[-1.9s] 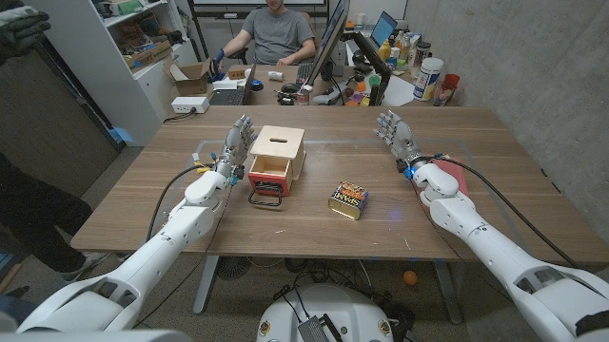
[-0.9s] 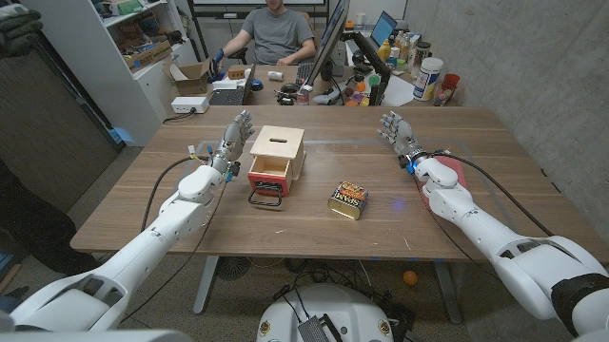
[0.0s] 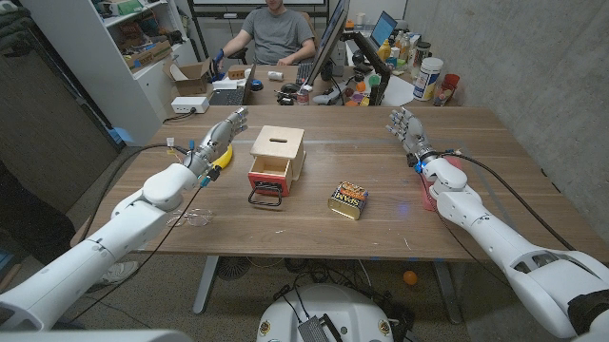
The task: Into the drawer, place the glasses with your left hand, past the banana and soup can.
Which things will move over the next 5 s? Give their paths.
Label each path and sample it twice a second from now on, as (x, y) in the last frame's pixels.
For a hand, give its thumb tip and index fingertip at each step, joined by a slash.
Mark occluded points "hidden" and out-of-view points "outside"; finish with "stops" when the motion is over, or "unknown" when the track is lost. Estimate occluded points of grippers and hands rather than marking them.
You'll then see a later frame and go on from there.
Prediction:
left robot hand: (246, 127)/(245, 108) (241, 123)/(242, 104) (239, 117)/(244, 99) (248, 123)/(253, 104) (252, 131)/(258, 110) (247, 142)/(252, 115) (227, 144)/(227, 120) (209, 149)/(205, 125) (204, 160)/(200, 134) (199, 172)/(194, 143) (189, 182)/(187, 150)
right robot hand: (388, 127)/(402, 108) (391, 128)/(406, 109) (393, 128)/(408, 108) (393, 125)/(408, 105) (393, 121)/(408, 100) (394, 115)/(410, 96) (394, 113)/(410, 94) stops

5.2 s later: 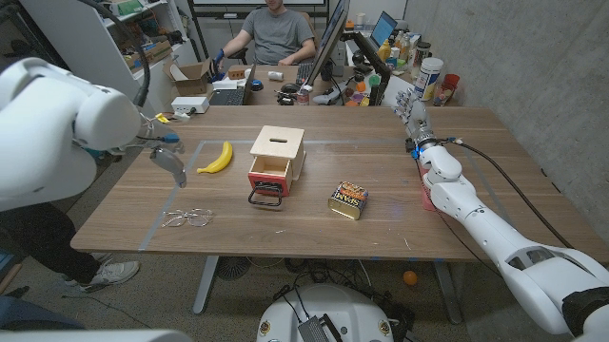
left robot hand: (183, 186)/(183, 151) (172, 192)/(170, 162) (162, 198)/(162, 173) (167, 204)/(163, 181) (172, 210)/(164, 189) (174, 215)/(167, 196) (178, 219)/(172, 201) (183, 222)/(180, 205) (186, 223)/(186, 207) (188, 223)/(189, 208) (189, 224)/(191, 209)

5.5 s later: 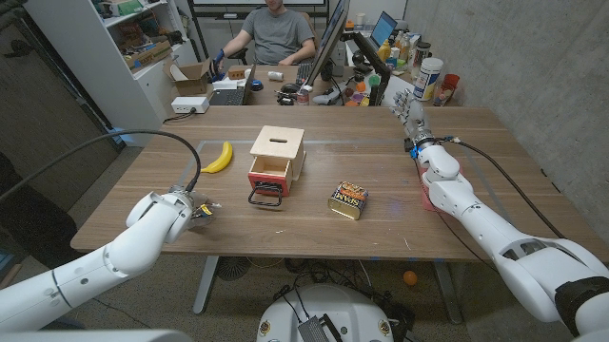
clear-framed glasses: (187, 218) (189, 218) (195, 218) (200, 218) (199, 214) (193, 202) (190, 188) (196, 173) (199, 159) (200, 148) (200, 138)
left robot hand: (190, 224)/(193, 210) (193, 223)/(195, 211) (196, 221)/(197, 212) (198, 221)/(199, 212) (196, 217)/(197, 208) (191, 206)/(191, 197) (189, 192)/(189, 182) (194, 179)/(194, 168) (196, 165)/(196, 154) (200, 154)/(198, 143) (202, 145)/(197, 134)

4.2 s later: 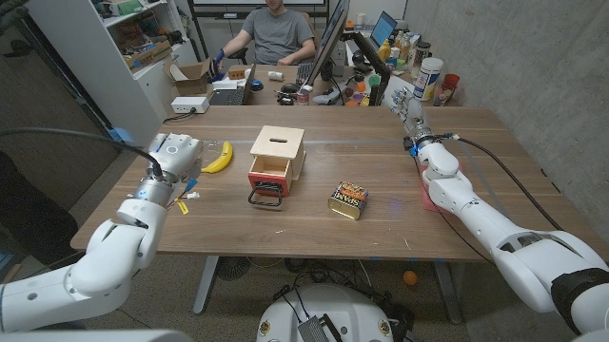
clear-framed glasses: (200, 154) (201, 143) (200, 134) (201, 126) (205, 121) (213, 121) (230, 121) (248, 123) (262, 126) (270, 131) (271, 138)
left robot hand: (198, 161)/(197, 149) (201, 150)/(198, 139) (202, 141)/(196, 130) (204, 133)/(194, 123) (209, 129)/(197, 119) (220, 124)/(207, 118) (235, 124)/(224, 116) (251, 125)/(240, 116) (266, 128)/(256, 119) (274, 133)/(265, 124) (275, 139)/(267, 131)
right robot hand: (390, 106)/(404, 87) (393, 106)/(406, 87) (392, 106)/(405, 86) (391, 106)/(402, 84) (388, 102)/(394, 79) (386, 100)/(393, 78) (386, 99)/(393, 77) (387, 97)/(394, 76) (389, 95)/(396, 76) stops

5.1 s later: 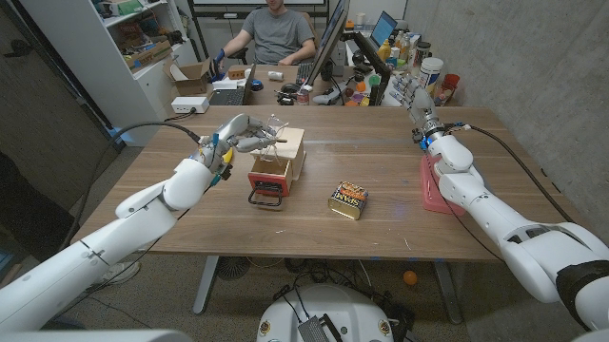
clear-framed glasses: (271, 140) (270, 142) (268, 144) (270, 147) (275, 150) (277, 151) (281, 148) (285, 147) (285, 147) (281, 155) (277, 162)
left robot hand: (275, 141)/(267, 132) (273, 142)/(267, 134) (271, 144)/(267, 136) (272, 146)/(270, 138) (277, 149)/(275, 141) (279, 151)/(278, 142) (284, 150)/(281, 141) (288, 150)/(285, 140) (289, 151)/(286, 138) (290, 150)/(285, 134) (289, 144)/(283, 126)

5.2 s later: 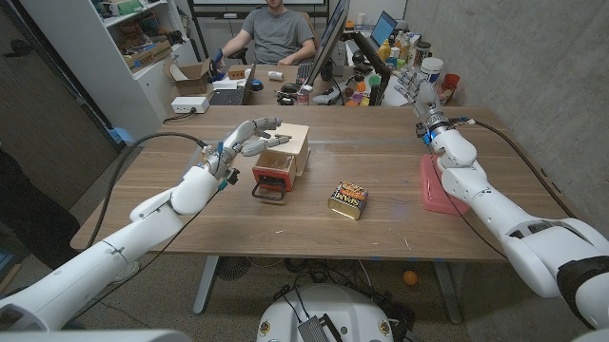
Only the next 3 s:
left robot hand: (288, 140)/(282, 122) (282, 122)/(274, 105) (277, 111)/(268, 94) (267, 94)/(258, 80) (255, 75)/(248, 65) (249, 66)/(243, 58) (249, 62)/(244, 54)
right robot hand: (396, 85)/(404, 66) (391, 77)/(399, 57) (386, 73)/(394, 51) (383, 72)/(393, 50) (382, 73)/(392, 50) (382, 74)/(392, 51) (390, 76)/(400, 54)

